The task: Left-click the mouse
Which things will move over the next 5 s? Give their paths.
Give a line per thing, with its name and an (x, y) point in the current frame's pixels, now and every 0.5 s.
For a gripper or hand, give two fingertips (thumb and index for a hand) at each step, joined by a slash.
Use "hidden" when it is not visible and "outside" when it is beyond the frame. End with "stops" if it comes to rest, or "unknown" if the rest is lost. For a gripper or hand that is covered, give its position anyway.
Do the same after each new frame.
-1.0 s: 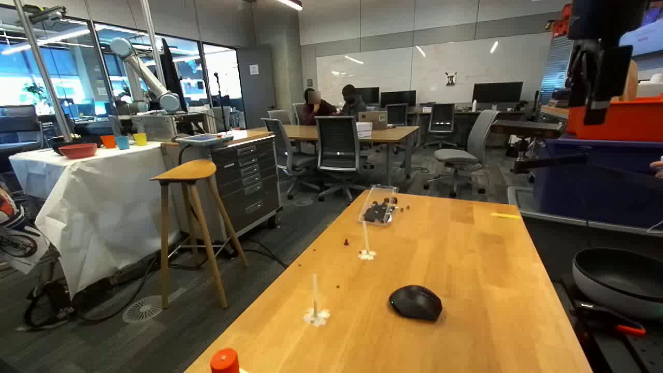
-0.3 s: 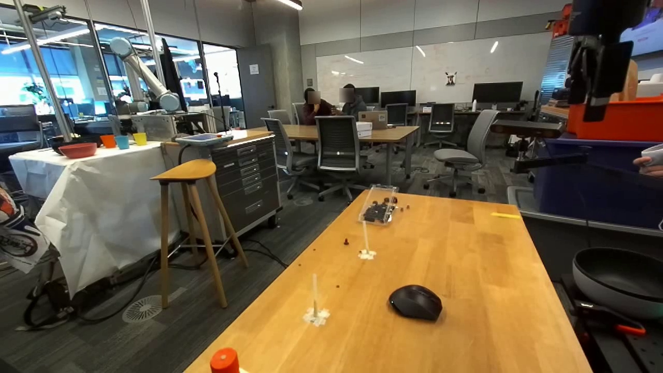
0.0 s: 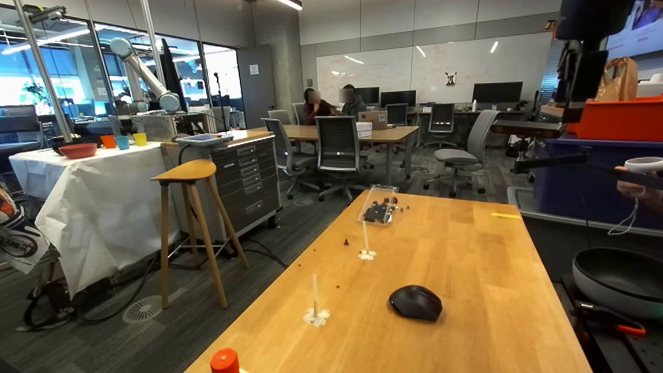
human hand: (635, 166)/(616, 169) (610, 189)/(592, 192) (599, 205)/(577, 211) (604, 216)/(582, 223) (609, 227)/(587, 234) (616, 231)/(591, 238) (618, 234)/(593, 241) (617, 238)/(593, 247) outside outside outside
gripper: (562, 101)/(569, 121) (516, 123)/(508, 145) (497, 160)/(489, 182) (476, 185)/(469, 206) (459, 204)/(457, 229) (444, 219)/(443, 239) (440, 237)/(440, 239) (442, 248)/(442, 249) (446, 264)/(446, 264) (442, 277)/(442, 277) (432, 292)/(432, 292)

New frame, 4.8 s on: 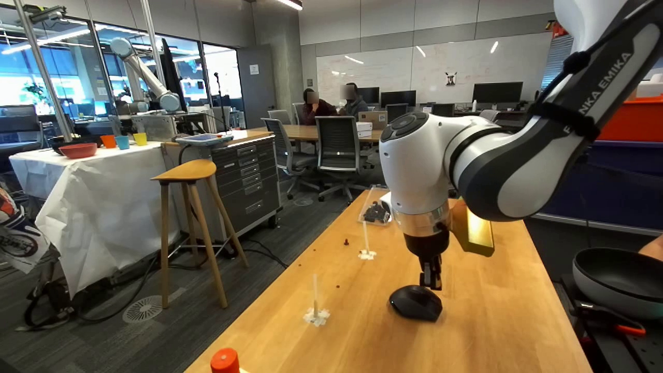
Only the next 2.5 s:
human hand: outside outside (615, 224)/(589, 230) (617, 208)/(593, 214) (620, 191)/(597, 199) (622, 176)/(600, 184)
gripper: (436, 287)/(436, 287) (427, 292)/(427, 292) (421, 282)/(420, 282) (419, 228)/(419, 228) (437, 193)/(437, 194) (457, 178)/(457, 181)

